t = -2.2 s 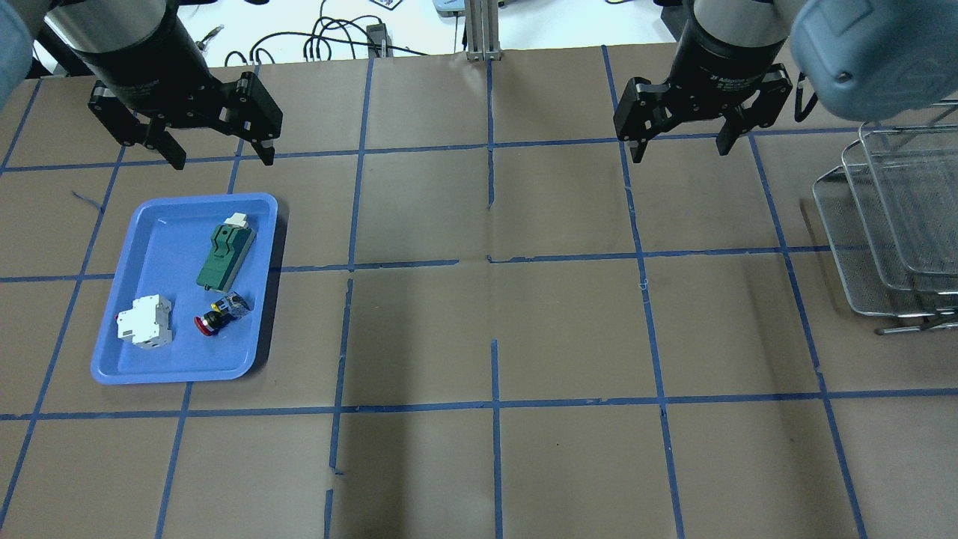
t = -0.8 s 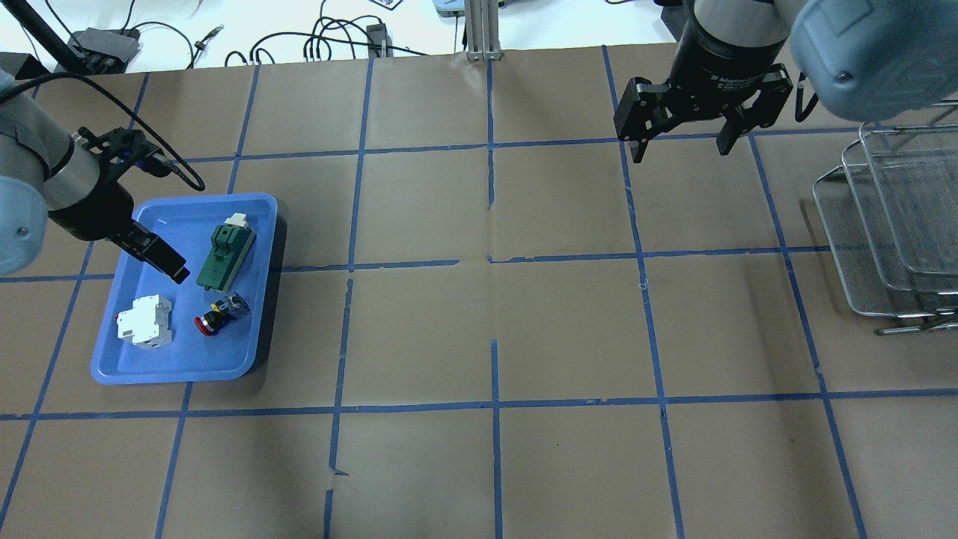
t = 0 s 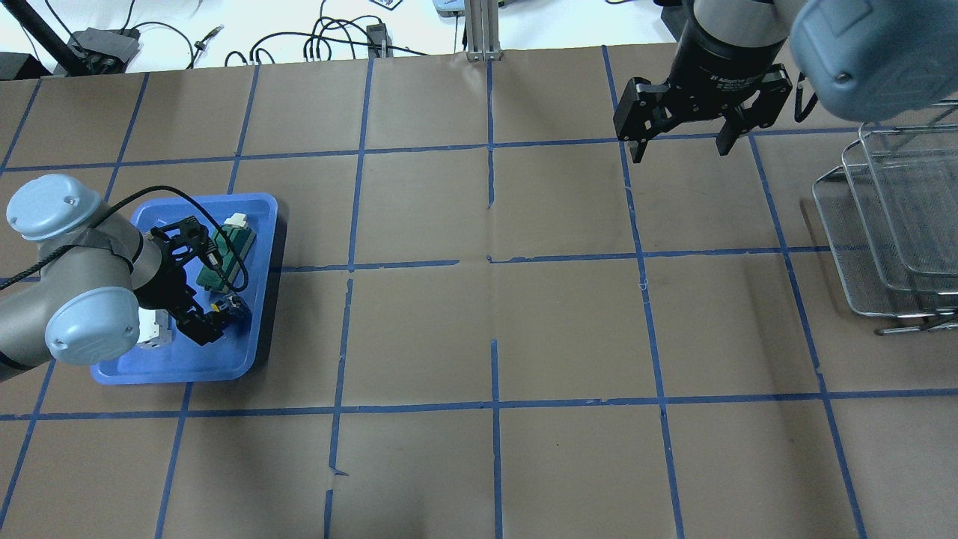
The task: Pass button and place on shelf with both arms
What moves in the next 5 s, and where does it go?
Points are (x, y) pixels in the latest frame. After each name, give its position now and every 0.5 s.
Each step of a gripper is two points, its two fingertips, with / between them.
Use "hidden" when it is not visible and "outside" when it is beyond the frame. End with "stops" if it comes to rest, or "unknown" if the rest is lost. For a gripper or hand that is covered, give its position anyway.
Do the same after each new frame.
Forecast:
red push button: (220, 314) (220, 314) (219, 311) (258, 274) (308, 229) (445, 232) (487, 215) (489, 197) (499, 204) (515, 222) (520, 222)
robot's left gripper: (191, 298)/(216, 336) (201, 302)/(222, 337) (209, 311)/(217, 326) (214, 286)/(221, 301) (283, 234)/(289, 250) (431, 237)/(436, 258) (469, 212)/(472, 235) (469, 198)/(470, 220) (478, 207)/(481, 228) (499, 226)/(503, 248) (503, 224)/(507, 246)
robot's right gripper: (639, 157)/(718, 150) (638, 156)/(717, 150) (638, 157)/(718, 150) (638, 156)/(717, 150) (638, 157)/(717, 150) (671, 139)/(751, 137) (742, 111)/(816, 130) (761, 98)/(808, 143) (687, 132)/(713, 178) (585, 182)/(612, 221) (571, 210)/(595, 245)

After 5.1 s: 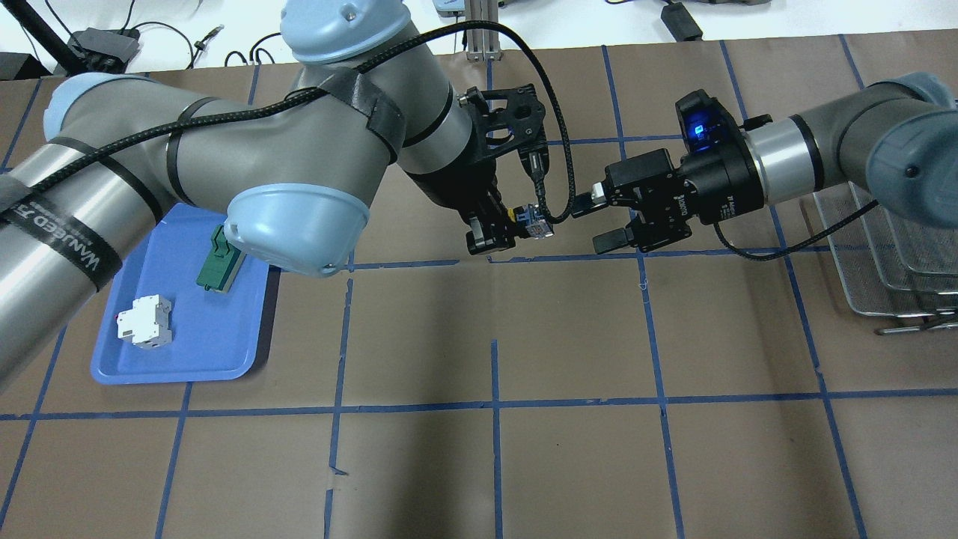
red push button: (521, 222) (523, 222) (524, 222) (525, 222) (525, 222) (528, 220) (567, 205) (662, 185) (821, 168) (930, 189) (956, 212)
robot's left gripper: (503, 224)/(507, 246) (503, 225)/(507, 247) (507, 224)/(511, 246) (508, 225)/(512, 247) (508, 224)/(513, 246) (508, 221)/(513, 247) (499, 197)/(515, 256) (447, 180)/(472, 237) (318, 173)/(356, 219) (234, 185)/(296, 212) (207, 202)/(281, 211)
robot's right gripper: (570, 210)/(593, 245) (560, 203)/(583, 235) (542, 206)/(565, 234) (541, 205)/(565, 230) (539, 216)/(551, 228) (540, 216)/(551, 227) (553, 207)/(565, 217) (662, 177)/(679, 182) (846, 156)/(874, 148) outside outside

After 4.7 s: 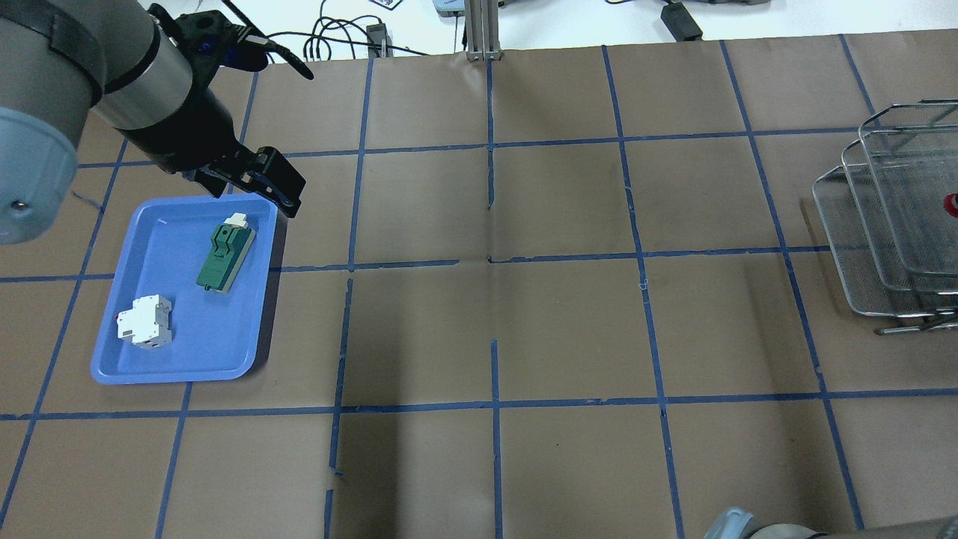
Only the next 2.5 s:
robot's left gripper: (226, 192)/(294, 211) (200, 201)/(275, 208) (201, 199)/(277, 203) (210, 199)/(285, 204) (211, 199)/(285, 204) (198, 196)/(273, 198)
robot's right gripper: outside outside outside (912, 128)/outside (717, 116)/(798, 102) (665, 126)/(748, 119)

